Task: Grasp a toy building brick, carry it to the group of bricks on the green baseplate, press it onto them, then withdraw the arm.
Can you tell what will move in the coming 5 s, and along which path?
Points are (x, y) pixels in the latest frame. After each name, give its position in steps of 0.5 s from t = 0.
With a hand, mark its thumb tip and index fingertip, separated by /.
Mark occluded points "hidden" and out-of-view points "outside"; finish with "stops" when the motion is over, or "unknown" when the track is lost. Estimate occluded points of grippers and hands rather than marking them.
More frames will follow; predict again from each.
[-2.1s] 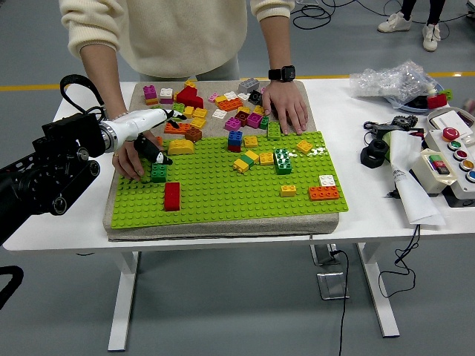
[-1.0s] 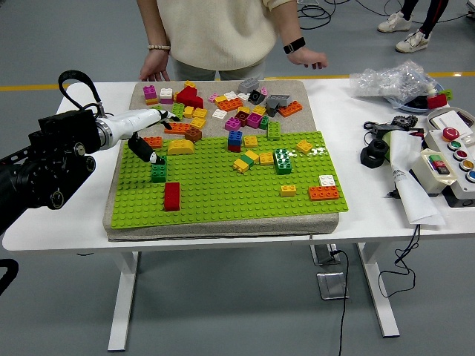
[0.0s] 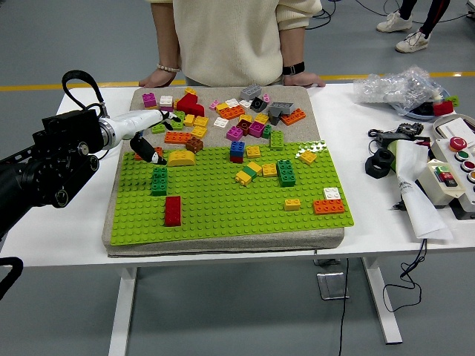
dark green rectangular brick: (160, 182) (160, 193) (160, 193) (160, 191) stops
white and black robot hand: (165, 162)/(180, 121) (167, 161)/(182, 119) (160, 172)/(177, 133) (155, 182)/(172, 146) (156, 192)/(173, 156) (157, 200)/(174, 165) (159, 202)/(175, 167) (160, 203)/(175, 168) (158, 205)/(173, 170) (168, 201)/(174, 168) (168, 202)/(171, 178)

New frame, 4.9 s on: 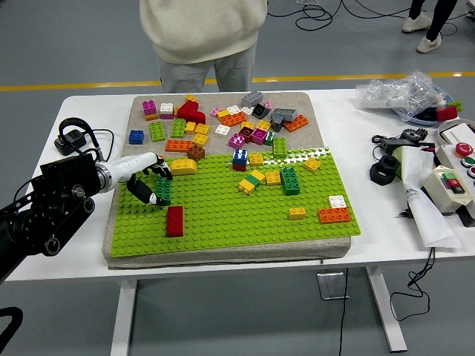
dark green rectangular brick: (163, 191) (162, 185) (161, 182) (164, 193) (170, 204) (174, 212) (174, 215) stops
white and black robot hand: (168, 203)/(171, 179) (167, 197)/(169, 174) (165, 193)/(168, 171) (168, 204)/(171, 182) (173, 217)/(176, 193) (178, 224)/(180, 200) (179, 227)/(181, 203) stops

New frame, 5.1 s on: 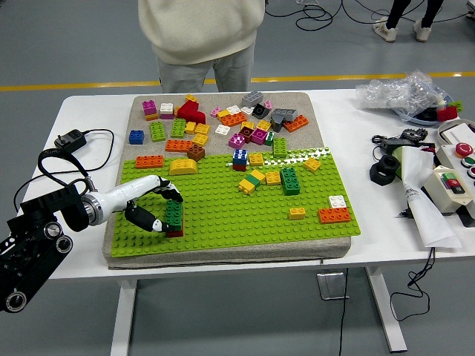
blue square brick: (137, 137) (137, 137) (137, 137) (137, 137) (137, 137) (137, 137) (137, 137) (137, 137) (145, 151) (150, 173) (151, 177)
white and black robot hand: (177, 228)/(182, 200) (177, 231)/(186, 194) (176, 229)/(185, 190) (177, 228)/(185, 190) (176, 229)/(185, 189) (177, 229)/(186, 186) (179, 227)/(188, 182) (171, 215)/(174, 173) (163, 218)/(158, 191) (168, 230)/(162, 206) (173, 235)/(167, 213)
human hand on the left: outside outside outside outside outside outside (177, 57)/(172, 59) (139, 108)/(135, 119) (143, 143)/(139, 158) (144, 144)/(134, 159) (104, 106)/(97, 115)

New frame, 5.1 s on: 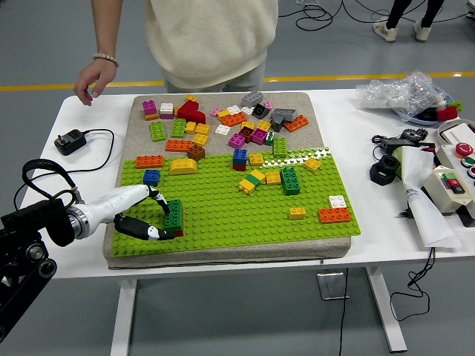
white and black robot hand: (174, 236)/(168, 214) (169, 230)/(164, 206) (172, 235)/(166, 209) (178, 236)/(174, 209) (180, 240)/(176, 212) (180, 241)/(177, 213) (181, 244)/(178, 214) (180, 244)/(178, 214) (179, 244)/(177, 214) (178, 214)/(173, 182) (168, 184)/(168, 147)
human hand on the left: (94, 96)/(88, 105) (138, 59)/(131, 57) outside outside outside outside outside outside outside outside outside

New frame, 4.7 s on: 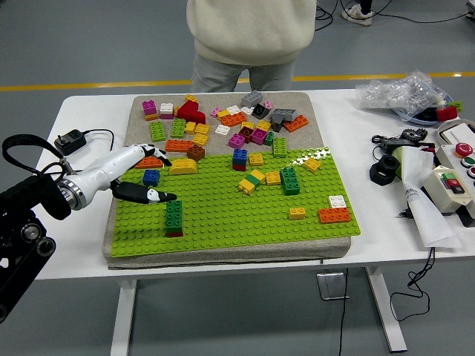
blue square brick: (151, 177) (151, 177) (151, 177) (151, 177) (151, 177) (148, 186) stops
white and black robot hand: (177, 197)/(171, 165) (161, 175)/(167, 135) (146, 165)/(162, 136) (149, 177)/(166, 148) (153, 168)/(165, 151) (151, 176)/(168, 148) (142, 189)/(161, 156) (140, 195)/(160, 160) (142, 198)/(163, 165) (143, 201)/(164, 170) (142, 201)/(164, 174)
human hand on the left: outside outside outside (134, 79)/(131, 82) (182, 143)/(161, 165) (180, 157)/(157, 180) (177, 131)/(156, 155) (152, 95)/(140, 114) (111, 73)/(106, 85) (93, 70)/(93, 79) (98, 69)/(100, 75)

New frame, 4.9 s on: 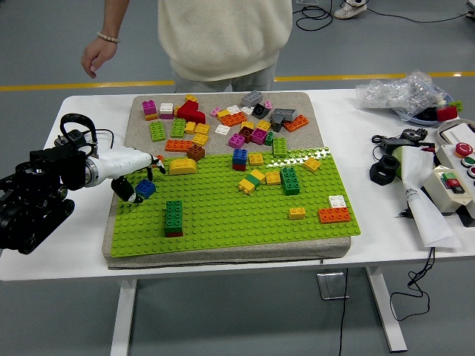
blue square brick: (145, 188) (143, 191) (141, 192) (141, 187) (140, 169) (143, 166) (151, 182) (167, 192) (174, 199) (174, 202) (175, 203)
white and black robot hand: (142, 201)/(164, 173) (142, 200)/(163, 178) (141, 201)/(155, 185) (142, 194)/(153, 182) (141, 177)/(151, 162) (145, 175)/(154, 160) (153, 191)/(163, 175) (169, 202)/(179, 186) (175, 208)/(186, 192) (177, 210)/(186, 195) (178, 211)/(187, 196)
human hand on the left: (93, 70)/(95, 77) (119, 63)/(119, 65) outside outside outside outside outside outside outside outside outside

